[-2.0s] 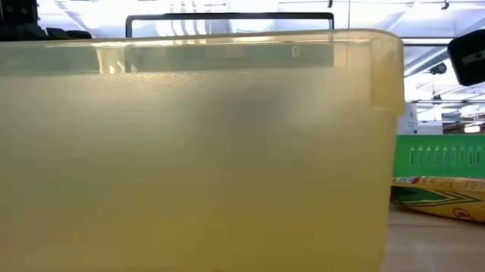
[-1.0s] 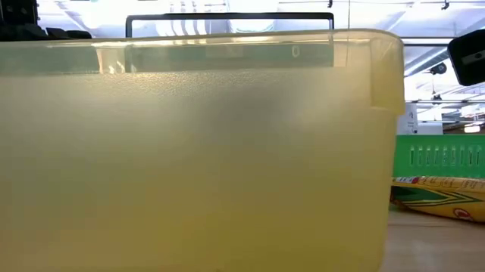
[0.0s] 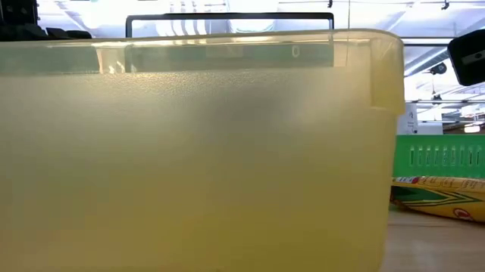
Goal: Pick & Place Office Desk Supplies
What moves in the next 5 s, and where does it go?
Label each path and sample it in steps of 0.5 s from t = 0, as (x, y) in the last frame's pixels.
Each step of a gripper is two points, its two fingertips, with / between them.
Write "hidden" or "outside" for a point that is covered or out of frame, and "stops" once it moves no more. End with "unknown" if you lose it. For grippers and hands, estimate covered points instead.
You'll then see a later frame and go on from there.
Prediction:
robot's right gripper: outside outside outside outside outside outside (344, 47)/(344, 47) (335, 110)/(335, 110) (327, 146)/(331, 147) (321, 164)/(328, 164) (320, 176)/(327, 176)

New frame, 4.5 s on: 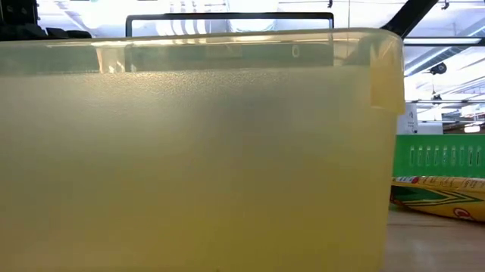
robot's right gripper: (321, 164)/(328, 164) (320, 176)/(327, 176) (316, 166)/(323, 167) (319, 175)/(326, 174) (321, 178)/(325, 178) (323, 177)/(323, 177) (330, 152)/(330, 152) (339, 85)/(339, 85) (377, 74)/(377, 74) (389, 124)/(389, 124) (396, 174)/(396, 174)

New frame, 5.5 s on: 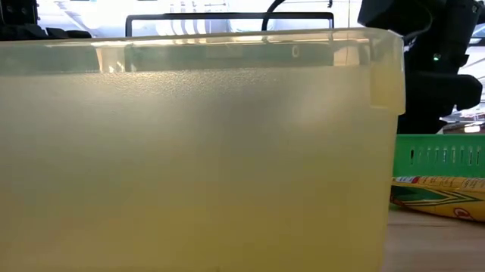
robot's right gripper: (391, 170)/(391, 170) (386, 171)/(385, 170) (374, 150)/(373, 150) (410, 112)/(417, 116) (436, 138)/(452, 139) (437, 166)/(454, 168) (438, 179)/(453, 182) (443, 182)/(450, 184) (445, 183)/(446, 183) (441, 173)/(441, 173) (421, 123)/(421, 123)

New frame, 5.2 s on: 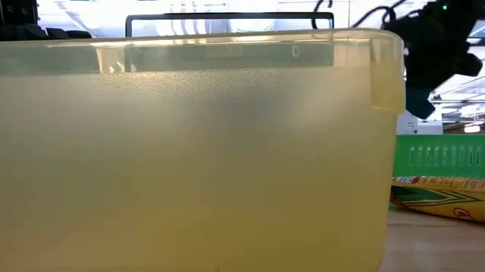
teal stapler: (413, 100) (399, 70) (397, 121) (400, 157) stops
robot's right gripper: (406, 107)/(406, 107) (371, 92)/(371, 92) (377, 129)/(377, 129) (386, 169)/(386, 169) (385, 166)/(384, 166) (383, 166)/(382, 165) (380, 141)/(380, 143) (391, 107)/(394, 110) (413, 124)/(418, 124) (413, 154)/(418, 155) (413, 168)/(418, 168)

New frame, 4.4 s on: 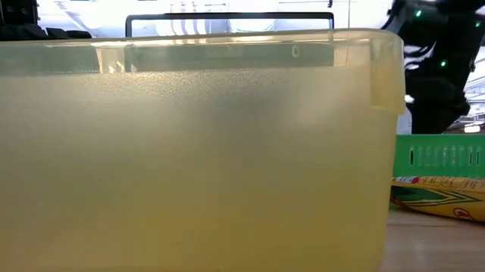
red and clear tape dispenser: hidden hidden hidden hidden hidden hidden hidden hidden (403, 104) (404, 128) (406, 148)
robot's right gripper: (414, 149)/(419, 150) (411, 165)/(416, 166) (413, 180)/(418, 181) (416, 186)/(419, 186) (409, 179)/(409, 179) (401, 172)/(401, 172) (377, 137)/(377, 137) (369, 99)/(369, 99) (388, 86)/(388, 86) (395, 144)/(395, 144) (396, 165)/(396, 165)

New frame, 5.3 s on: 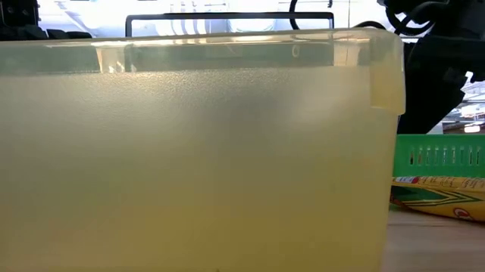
robot's right gripper: (392, 155)/(392, 156) (392, 155)/(390, 158) (390, 146)/(388, 150) (401, 114)/(399, 120) (461, 121)/(462, 125) (467, 126)/(461, 126) (454, 117)/(451, 119) (427, 119)/(440, 123) (438, 134)/(449, 134) (442, 146)/(454, 144) (456, 170)/(467, 165)

